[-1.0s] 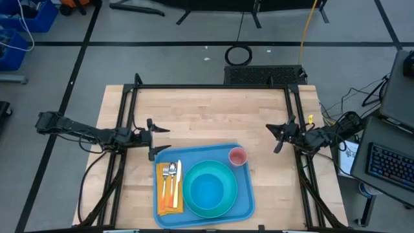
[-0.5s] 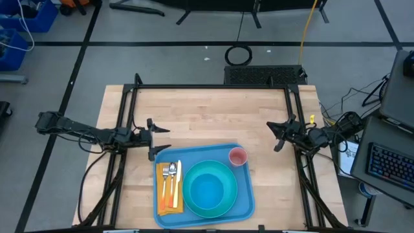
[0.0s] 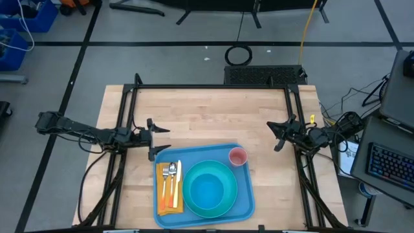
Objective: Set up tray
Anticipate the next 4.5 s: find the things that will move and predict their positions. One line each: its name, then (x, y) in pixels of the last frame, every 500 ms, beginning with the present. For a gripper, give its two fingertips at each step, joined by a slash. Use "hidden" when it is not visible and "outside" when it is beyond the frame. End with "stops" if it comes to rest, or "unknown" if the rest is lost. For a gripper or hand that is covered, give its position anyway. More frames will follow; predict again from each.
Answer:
robot's right gripper: (267, 123)/(267, 123) (264, 138)/(264, 138) (331, 190)/(331, 190) (322, 190)/(322, 190) (275, 172)/(275, 172) stops

